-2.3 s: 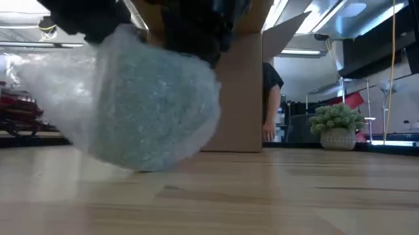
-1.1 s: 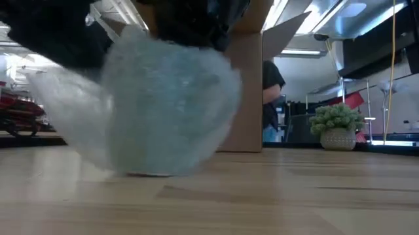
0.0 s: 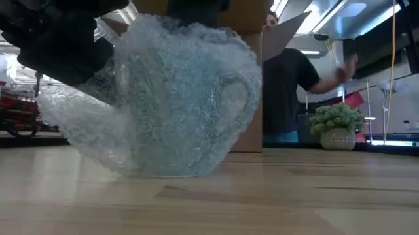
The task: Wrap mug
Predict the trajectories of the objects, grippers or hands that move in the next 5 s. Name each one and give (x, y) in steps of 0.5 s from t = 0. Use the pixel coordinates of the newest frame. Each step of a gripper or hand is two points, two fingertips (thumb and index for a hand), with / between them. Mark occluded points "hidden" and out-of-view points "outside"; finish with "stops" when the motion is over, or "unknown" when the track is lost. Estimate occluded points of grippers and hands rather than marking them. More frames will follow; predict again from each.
clear bubble wrap sheet: (157, 101) (153, 104) (149, 105) stops
left gripper: (117, 107)/(122, 103) (125, 82)/(131, 81) (134, 75)/(137, 76) (141, 73)/(137, 78) stops
right gripper: (186, 57)/(192, 57) (193, 77)/(199, 77) (188, 77)/(195, 77) (191, 57)/(197, 57) (207, 36)/(213, 36) (219, 34)/(225, 34) (232, 32)/(238, 33) (239, 36)/(245, 36) (224, 60)/(230, 60) (208, 79)/(214, 79) (196, 86)/(203, 86)
human hand on the right: (347, 63)/(355, 55) (328, 36)/(331, 29) (335, 63)/(341, 59) (346, 120)/(357, 121) (367, 117)/(381, 108) (361, 122)/(373, 119) (355, 128)/(366, 131) (351, 132)/(360, 140) (352, 133)/(361, 141) (352, 133)/(361, 141) (343, 130)/(352, 138)

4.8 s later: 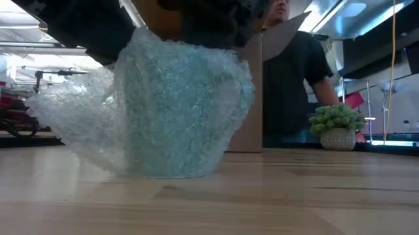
right gripper: (198, 85)/(204, 85) (194, 89)/(200, 89) (196, 82)/(202, 82) (198, 75)/(204, 75) (197, 73)/(204, 73) (187, 85)/(194, 85) (195, 74)/(202, 74) (198, 80)/(205, 80) (197, 86)/(203, 86) (206, 24)/(212, 25) (191, 26)/(197, 27)
human hand on the right: (350, 132)/(360, 140) (333, 127)/(340, 134) outside outside outside outside outside (296, 137)/(301, 142) (294, 137)/(299, 142) (313, 136)/(318, 142) (352, 134)/(360, 140)
human hand on the left: outside outside outside outside outside (264, 69)/(270, 73) (265, 68)/(272, 69) outside outside outside (325, 37)/(351, 50)

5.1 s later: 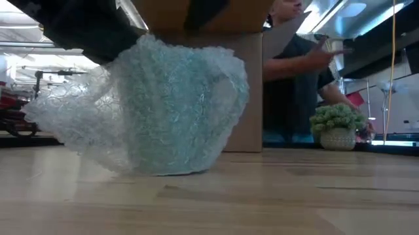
teal mug: (173, 110) (183, 112) (193, 111) hidden hidden hidden hidden hidden hidden hidden hidden
clear bubble wrap sheet: (145, 108) (154, 108) (165, 100) hidden hidden hidden hidden hidden hidden hidden hidden
right gripper: (187, 30)/(193, 31) (187, 96)/(195, 81) (197, 110)/(206, 91) outside outside outside outside outside outside outside outside
human hand on the right: (360, 133)/(369, 140) outside (338, 127)/(347, 134) (319, 130)/(327, 137) (295, 134)/(303, 140) (285, 137)/(292, 142) (294, 138)/(301, 142) (309, 135)/(315, 140) (296, 96)/(292, 104) (275, 80)/(271, 93) outside
human hand on the left: (325, 37)/(351, 50) outside (291, 44)/(301, 56) outside outside outside outside outside (294, 86)/(299, 92) (277, 82)/(280, 88) outside

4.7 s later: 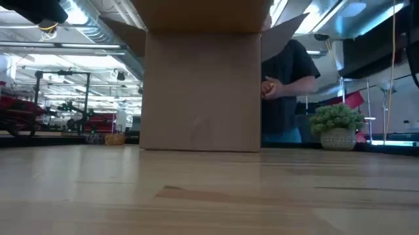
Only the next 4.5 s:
left gripper: outside outside (69, 42)/(44, 57) (95, 61)/(66, 79) (116, 77)/(84, 97) (118, 71)/(92, 97) (109, 65)/(84, 93) (103, 51)/(85, 84) stops
right gripper: outside outside (285, 20)/(313, 44) (292, 50)/(326, 73) (300, 68)/(335, 91) (310, 42)/(328, 74) (330, 48)/(350, 85) (335, 51)/(355, 86) stops
human hand on the right: (266, 78)/(263, 94) outside outside outside (276, 131)/(285, 141) outside (262, 138)/(265, 142) outside outside outside

